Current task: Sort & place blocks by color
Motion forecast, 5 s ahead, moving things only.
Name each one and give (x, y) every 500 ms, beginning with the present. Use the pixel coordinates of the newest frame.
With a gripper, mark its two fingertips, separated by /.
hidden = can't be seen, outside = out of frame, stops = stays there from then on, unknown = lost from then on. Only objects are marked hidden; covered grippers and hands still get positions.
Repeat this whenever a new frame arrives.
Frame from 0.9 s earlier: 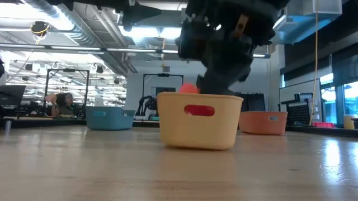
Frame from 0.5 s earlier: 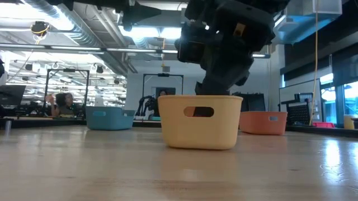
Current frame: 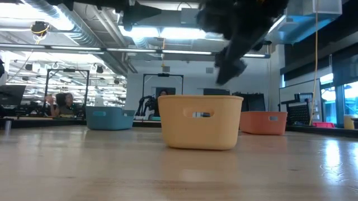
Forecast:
robot's left gripper: (161, 11)/outside outside outside outside outside outside outside (90, 10)/(90, 10) (92, 41)/(92, 41) (90, 51)/(90, 51) (90, 51)/(90, 51)
robot's right gripper: (224, 65)/(215, 86) (234, 23)/(231, 48) outside outside outside outside outside outside outside outside outside

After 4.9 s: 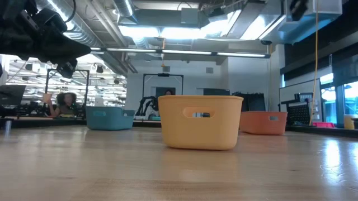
robot's right gripper: outside (291, 4)/(291, 4) (282, 31)/(282, 31) (285, 49)/(285, 49) stops

